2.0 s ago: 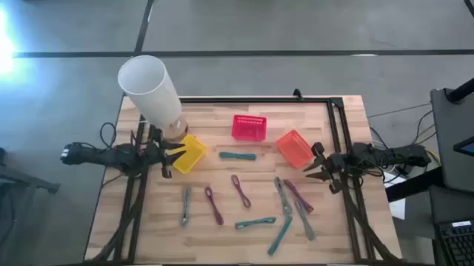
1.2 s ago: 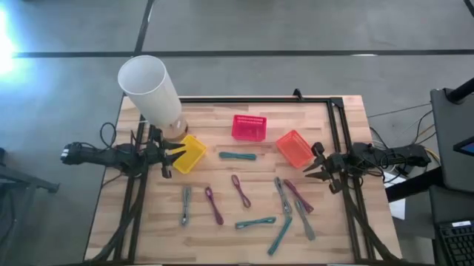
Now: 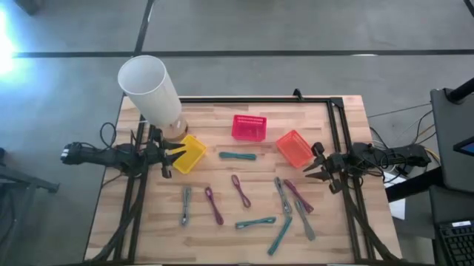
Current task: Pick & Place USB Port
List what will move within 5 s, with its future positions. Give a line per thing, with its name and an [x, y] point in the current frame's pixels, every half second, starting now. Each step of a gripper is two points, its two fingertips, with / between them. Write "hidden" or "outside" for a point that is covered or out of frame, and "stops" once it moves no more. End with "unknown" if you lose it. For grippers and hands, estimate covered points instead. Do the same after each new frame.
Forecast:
robot's right gripper: [305, 176]/[304, 172] [305, 175]/[304, 172] [305, 176]/[304, 172] [305, 175]/[304, 172] [305, 176]/[304, 172] [305, 175]/[304, 172] [305, 176]/[304, 172] [305, 175]/[304, 172] [305, 175]/[303, 171] [305, 174]/[303, 171] [310, 157]/[309, 154]

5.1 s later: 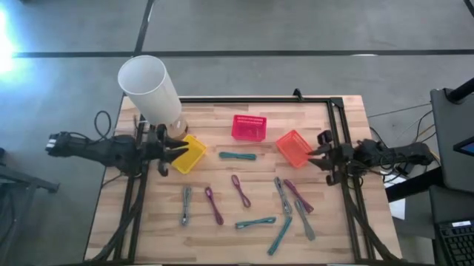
gray coiled USB cable: [186, 205] [186, 205] [186, 205] [186, 205] [186, 205] hidden hidden hidden [187, 154] stops
robot's left gripper: [192, 145]/[193, 150] [207, 159]/[208, 165] [201, 185]/[203, 189] [188, 203]/[192, 206] [185, 203]/[189, 206] [189, 201]/[189, 201] [194, 174]/[194, 174] [192, 147]/[192, 148] [187, 150]/[188, 151] [193, 150]/[194, 151] [189, 152]/[189, 152]
robot's right gripper: [308, 159]/[307, 154] [287, 165]/[285, 158] [269, 170]/[268, 163] [260, 171]/[259, 165] stops

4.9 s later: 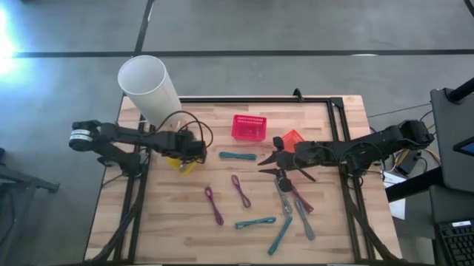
robot's left gripper: [190, 151]/[191, 152] [187, 155]/[188, 155] [189, 155]/[190, 155] [188, 153]/[191, 154] [189, 149]/[194, 151] [193, 143]/[197, 146] [208, 156]/[211, 160] [210, 177]/[212, 182] [209, 187]/[210, 192] [211, 196]/[210, 202] [212, 196]/[211, 202]
robot's right gripper: [259, 170]/[258, 166] [259, 170]/[258, 166] [259, 170]/[258, 166] [259, 170]/[258, 166] [259, 170]/[258, 166] [262, 173]/[262, 168] [260, 177]/[260, 173] [252, 180]/[252, 176] [237, 187]/[238, 183] stops

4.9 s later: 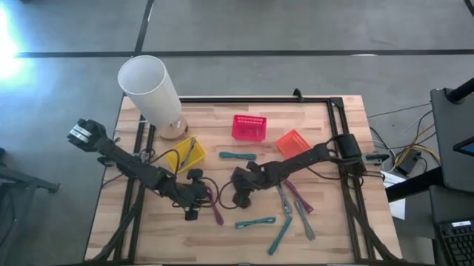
purple coiled USB cable: hidden [241, 185] [243, 171] [248, 144] [250, 128] [250, 126] [248, 128] stops
robot's right gripper: [237, 189]/[238, 185] [237, 185]/[238, 184] [240, 175]/[240, 175] [245, 137]/[245, 137] [246, 132]/[246, 132] stops

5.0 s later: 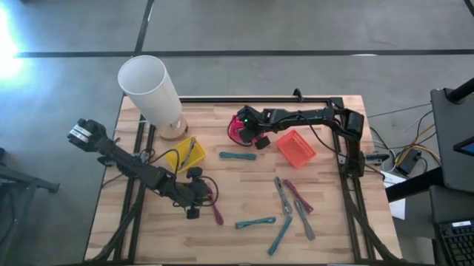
robot's left gripper: [212, 193]/[212, 199] [213, 182]/[214, 187] [212, 175]/[214, 180] [212, 174]/[214, 180] [212, 174]/[214, 180] [212, 175]/[214, 180] [212, 175]/[214, 180] [214, 178]/[216, 183] [216, 199]/[215, 204] [216, 201]/[213, 211] [216, 199]/[213, 208]
robot's right gripper: [245, 131]/[245, 131] [245, 130]/[245, 130] [245, 131]/[245, 131] [242, 132]/[241, 130] [242, 133]/[240, 129] [241, 149]/[240, 145] [259, 172]/[258, 167] [262, 176]/[261, 171] stops

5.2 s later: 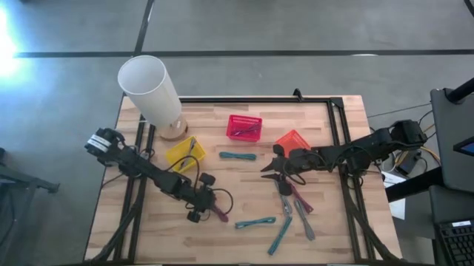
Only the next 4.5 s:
purple coiled USB cable: [213, 208] [233, 180] [244, 142] [247, 126] stops
robot's left gripper: [216, 200]/[214, 206] [230, 181]/[230, 182] [242, 129]/[242, 129] [244, 124]/[245, 125] [243, 126]/[244, 126] [242, 120]/[245, 124] [248, 128]/[250, 133] [237, 149]/[238, 153] [231, 160]/[232, 164] [232, 164]/[233, 169]
robot's right gripper: [261, 176]/[261, 172] [261, 176]/[261, 172] [261, 176]/[261, 172] [262, 176]/[261, 172] [262, 177]/[262, 172] [262, 176]/[261, 173] [262, 175]/[261, 170] [260, 171]/[260, 166] [256, 171]/[256, 164] [243, 170]/[244, 163]

